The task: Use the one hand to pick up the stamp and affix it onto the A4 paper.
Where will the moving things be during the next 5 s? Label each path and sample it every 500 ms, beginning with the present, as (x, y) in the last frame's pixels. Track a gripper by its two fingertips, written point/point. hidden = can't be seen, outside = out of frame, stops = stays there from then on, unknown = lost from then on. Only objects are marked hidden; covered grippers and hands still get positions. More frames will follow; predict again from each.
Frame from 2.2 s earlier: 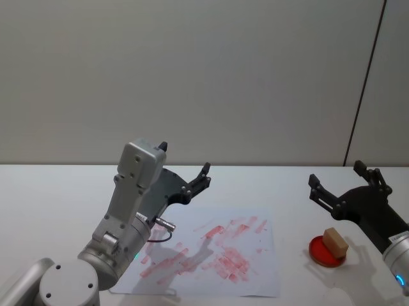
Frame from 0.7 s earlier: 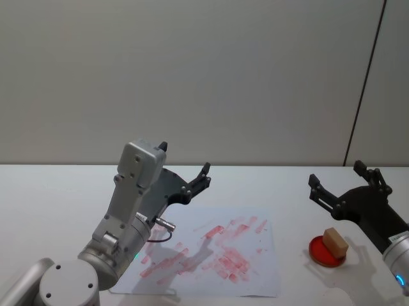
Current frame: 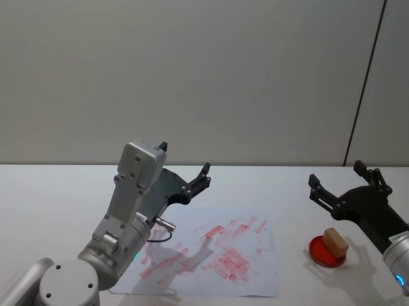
wooden block stamp: (335, 243) (335, 243) (335, 243) (335, 243) (335, 243) (335, 243) (335, 243) (330, 238) (301, 214) (268, 198) (235, 225)
robot's right gripper: (309, 185)/(350, 172) (311, 188)/(352, 175) (324, 212)/(363, 199) (328, 244)/(364, 230) (329, 256)/(365, 241) (322, 254)/(355, 239) (325, 249)/(344, 240) (329, 245)/(337, 242) (308, 219)/(316, 215) (262, 203)/(269, 198) (230, 232)/(236, 227)

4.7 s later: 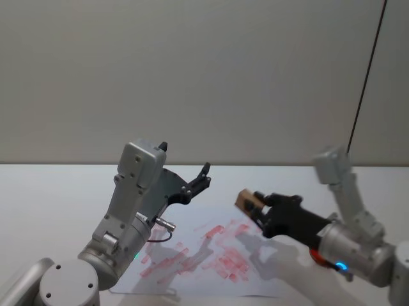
wooden block stamp: (249, 203) (226, 240) (219, 243) (226, 214) (247, 196) (288, 196) (307, 207) (318, 216) (324, 227) (328, 238) (331, 244)
robot's right gripper: (245, 211)/(252, 206) (224, 246)/(230, 240) (217, 256)/(223, 250) (218, 233)/(224, 228) (240, 196)/(247, 191) (284, 204)/(291, 199) (304, 217)/(311, 213) (312, 226)/(319, 222) (322, 237)/(329, 233) (322, 246)/(333, 240) (315, 253)/(340, 238)

